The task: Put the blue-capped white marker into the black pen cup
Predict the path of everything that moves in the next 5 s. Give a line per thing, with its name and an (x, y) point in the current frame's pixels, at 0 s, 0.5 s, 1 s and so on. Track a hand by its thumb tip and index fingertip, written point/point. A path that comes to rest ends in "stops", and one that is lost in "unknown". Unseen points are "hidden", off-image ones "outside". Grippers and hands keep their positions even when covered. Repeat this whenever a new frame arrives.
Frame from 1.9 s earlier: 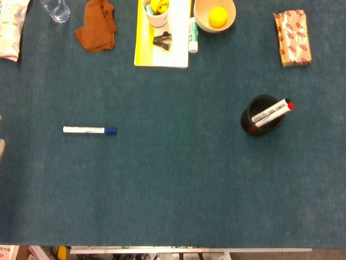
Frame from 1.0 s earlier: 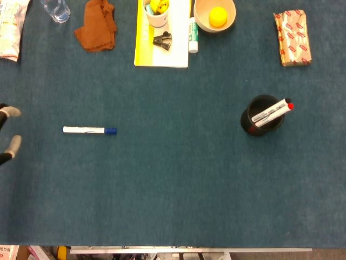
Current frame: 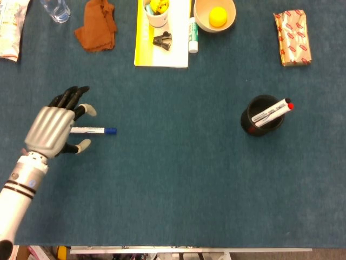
left robot hand: (89, 141)/(95, 114) (98, 140)/(104, 115) (102, 139)/(108, 117) (101, 139)/(105, 120) (100, 137)/(102, 121) (99, 136)/(101, 121) (101, 135)/(102, 122) (100, 134)/(99, 124) (100, 134)/(99, 125) stops

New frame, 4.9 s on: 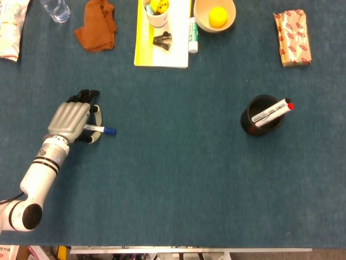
blue-capped white marker: (90, 127) (98, 122) (84, 107) (75, 94) (71, 89) (67, 91) (66, 93) (64, 94) (63, 96) (61, 97) (59, 98)
left robot hand: (99, 133)/(99, 125) (106, 128)/(105, 120) (94, 111)/(91, 102) (84, 97)/(79, 88) (79, 92)/(73, 82) (76, 93)/(70, 84) (74, 95)/(69, 86) (72, 96)/(67, 88) (71, 97)/(66, 89) (69, 98)/(63, 89) (67, 99)/(62, 91)
right robot hand: outside outside outside (334, 132)/(338, 75) (318, 138)/(327, 80) (310, 140)/(328, 84) (300, 139)/(321, 86) (286, 137)/(303, 83) (272, 136)/(287, 82) (263, 135)/(275, 82) (258, 136)/(265, 90)

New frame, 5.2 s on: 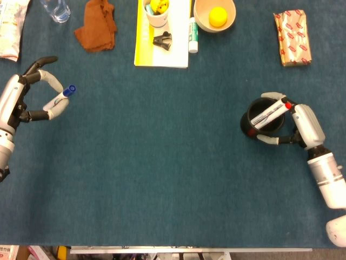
blue-capped white marker: (59, 98) (60, 99) (70, 96) (95, 94) (123, 93) (142, 88) (156, 84) (167, 87) (176, 85) (180, 73) (184, 71)
black pen cup: (262, 118) (262, 118) (257, 115) (247, 111) (235, 111) (220, 111) (210, 109) (201, 105) (190, 102) (175, 97) (171, 96)
red-capped white marker: (272, 116) (272, 117) (267, 115) (257, 110) (244, 109) (230, 109) (218, 107) (209, 103) (198, 98) (183, 92) (179, 90)
black-capped white marker: (269, 111) (269, 111) (264, 109) (253, 105) (240, 104) (225, 104) (213, 102) (205, 97) (194, 93) (178, 87) (174, 85)
left robot hand: (67, 100)/(62, 91) (68, 100)/(62, 92) (78, 98)/(72, 89) (103, 97)/(99, 87) (130, 97)/(127, 86) (149, 93)/(146, 82) (163, 90)/(159, 78) (174, 93)/(170, 81) (182, 92)/(178, 79) (188, 79)/(183, 66) (192, 76)/(188, 64)
right robot hand: (258, 136)/(262, 95) (257, 137)/(262, 96) (253, 135)/(257, 93) (243, 131)/(246, 89) (231, 130)/(232, 88) (218, 130)/(216, 89) (208, 128)/(205, 87) (200, 125)/(196, 83) (190, 120)/(184, 79) (175, 115)/(167, 72) (171, 114)/(162, 71)

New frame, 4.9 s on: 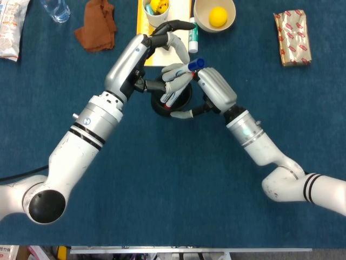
blue-capped white marker: (183, 70) (188, 75) (188, 77) (187, 77) (185, 76) (188, 80) (184, 98) (186, 100) (195, 100) (205, 104) (213, 110)
black pen cup: (171, 96) (168, 96) (168, 96) (168, 97) (169, 97) (170, 97) (171, 97) (173, 96) (183, 94) (194, 97) (203, 105)
red-capped white marker: (180, 90) (176, 91) (176, 92) (176, 92) (177, 93) (178, 93) (180, 94) (183, 93) (192, 91) (203, 95) (211, 101)
black-capped white marker: (175, 85) (170, 86) (171, 87) (171, 87) (172, 87) (172, 88) (174, 89) (177, 87) (187, 86) (198, 89) (206, 97)
left robot hand: (191, 75)/(187, 63) (195, 80)/(191, 68) (195, 82)/(191, 71) (194, 80)/(192, 69) (188, 75)/(194, 64) (185, 73)/(194, 64) (180, 71)/(192, 64) (173, 69)/(186, 61) (158, 65)/(170, 56) (136, 58)/(147, 48) (123, 56)/(133, 48)
right robot hand: (171, 114)/(163, 71) (168, 116)/(158, 73) (168, 116)/(159, 73) (168, 116)/(159, 73) (169, 117)/(160, 74) (170, 117)/(160, 74) (171, 117)/(161, 74) (173, 115)/(165, 72) (182, 114)/(174, 70) (193, 117)/(186, 74) (201, 123)/(195, 82)

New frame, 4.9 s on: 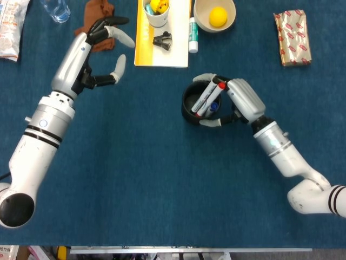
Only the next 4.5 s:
blue-capped white marker: (211, 109) (220, 112) (222, 121) (220, 129) (209, 131) stops
black pen cup: (202, 103) (209, 112) (211, 117) (212, 122) stops
red-capped white marker: (210, 100) (216, 108) (217, 115) (218, 120) (217, 115) stops
black-capped white marker: (205, 95) (211, 103) (212, 111) (213, 116) (210, 112) stops
left robot hand: (123, 55)/(134, 47) (123, 61)/(133, 53) (120, 62)/(130, 54) (116, 64)/(126, 55) (104, 68)/(114, 59) (84, 78)/(94, 69) (51, 91)/(60, 81) outside outside outside
right robot hand: (200, 122)/(194, 80) (207, 129)/(200, 89) (213, 137)/(203, 90) (221, 144)/(207, 90) (240, 140)/(222, 85) (274, 126)/(261, 70) (317, 124)/(309, 65) outside outside outside

